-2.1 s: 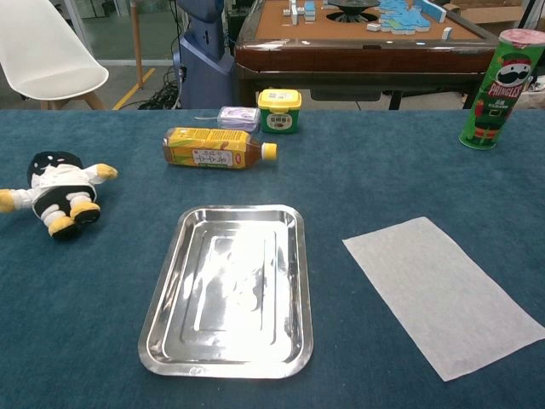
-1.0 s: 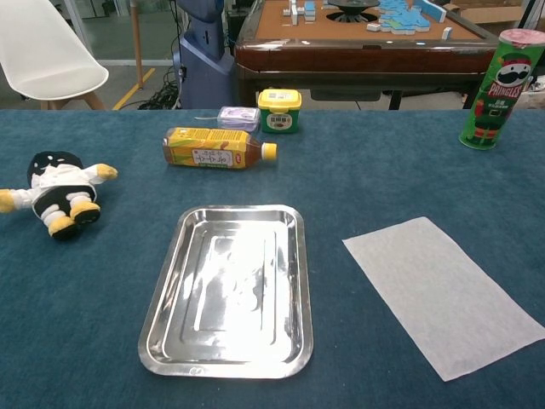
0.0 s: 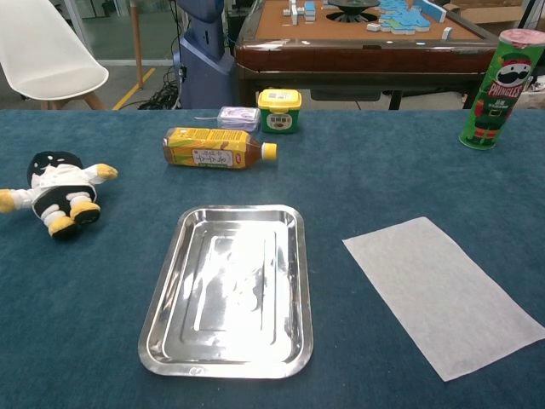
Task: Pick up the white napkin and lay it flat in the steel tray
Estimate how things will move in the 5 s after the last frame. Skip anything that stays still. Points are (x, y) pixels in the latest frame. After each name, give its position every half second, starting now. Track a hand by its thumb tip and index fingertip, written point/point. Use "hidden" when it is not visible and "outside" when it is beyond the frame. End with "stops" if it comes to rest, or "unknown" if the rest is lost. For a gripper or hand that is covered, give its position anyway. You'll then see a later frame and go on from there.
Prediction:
white napkin: (442, 295) (442, 295) (442, 295) (442, 295) (442, 295) (442, 295) (440, 291) (436, 284) (434, 276) (431, 267) (428, 260)
silver robot hand: outside (543, 356)/(542, 314) (520, 366)/(515, 322) (500, 373)/(468, 317) (484, 380)/(453, 326) (473, 380)/(442, 325) (460, 373)/(432, 318) (452, 361)/(427, 308) (446, 350)/(426, 305) (439, 330)/(428, 305) (437, 311)/(434, 303)

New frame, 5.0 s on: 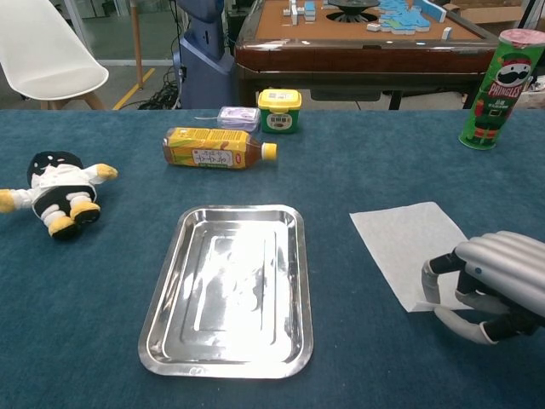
white napkin: (428, 260) (429, 253) (434, 235) (442, 206) (427, 180) (376, 164) (322, 167) (294, 171) (266, 185) (248, 207) (238, 225)
silver robot hand: (437, 311)/(434, 303) (438, 285)/(437, 279) (440, 235)/(441, 230) (439, 177)/(440, 172) (411, 141)/(414, 136) (358, 118)/(360, 112) (299, 112)/(302, 108) (259, 120)/(263, 116) (225, 146)/(229, 142) (201, 175)/(206, 171) (193, 191)/(198, 187)

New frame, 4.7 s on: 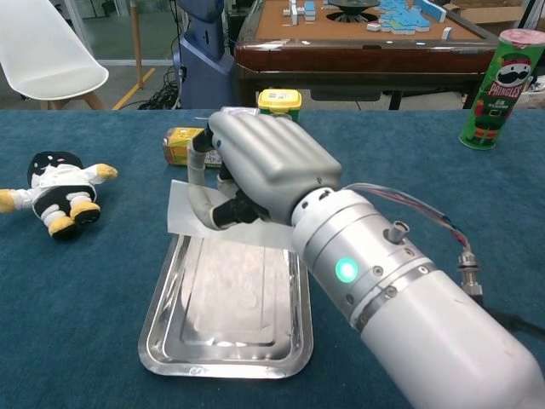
white napkin: (241, 218) (236, 229) (234, 235) (231, 264) (230, 282) stops
silver robot hand: (192, 188)/(197, 184) (194, 193)/(199, 189) (191, 207)/(198, 197) (196, 223)/(201, 181) (224, 228)/(217, 171) (263, 226)/(240, 174) (269, 185)/(258, 178) (272, 171)/(264, 184) (265, 189)/(261, 204) (261, 208)/(257, 216) (256, 215)/(252, 222)

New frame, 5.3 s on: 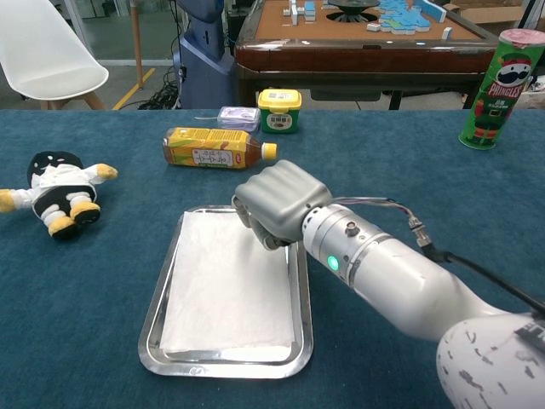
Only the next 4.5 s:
silver robot hand: (252, 219)/(249, 226) (258, 223)/(255, 228) (267, 228)/(264, 233) (266, 233)/(263, 237) (265, 236)/(262, 240) (270, 213)/(267, 219) (307, 166)/(300, 168) (411, 174)/(396, 146) (497, 184)/(475, 140) outside

